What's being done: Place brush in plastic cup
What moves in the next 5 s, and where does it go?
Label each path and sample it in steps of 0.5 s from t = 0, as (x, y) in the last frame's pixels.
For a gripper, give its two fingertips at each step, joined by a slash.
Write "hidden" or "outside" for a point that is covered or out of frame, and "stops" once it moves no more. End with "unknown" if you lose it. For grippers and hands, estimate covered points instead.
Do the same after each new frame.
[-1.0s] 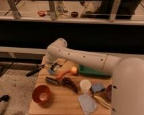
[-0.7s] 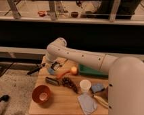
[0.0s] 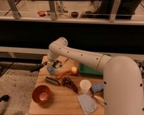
black-handled brush: (47, 66) (48, 66) (49, 67) (49, 67) (50, 67) (50, 67) (51, 68) (51, 68) (51, 68) (51, 70) (51, 72)
small blue cloth: (51, 70) (51, 70) (51, 70) (51, 70) (51, 70) (51, 70) (51, 70) (51, 70) (51, 70) (50, 69) (49, 65)
orange carrot: (63, 74) (63, 74) (63, 74) (63, 74) (63, 74) (63, 74) (63, 74) (63, 74) (63, 74) (61, 76) (58, 79)
robot's right gripper: (48, 62)/(48, 62) (49, 63)/(49, 62) (50, 63)/(50, 63) (50, 63)/(50, 63) (51, 64)/(51, 63) (51, 64)/(51, 63) (52, 65)/(52, 64) (51, 68)/(52, 62) (51, 71)/(52, 58) stops

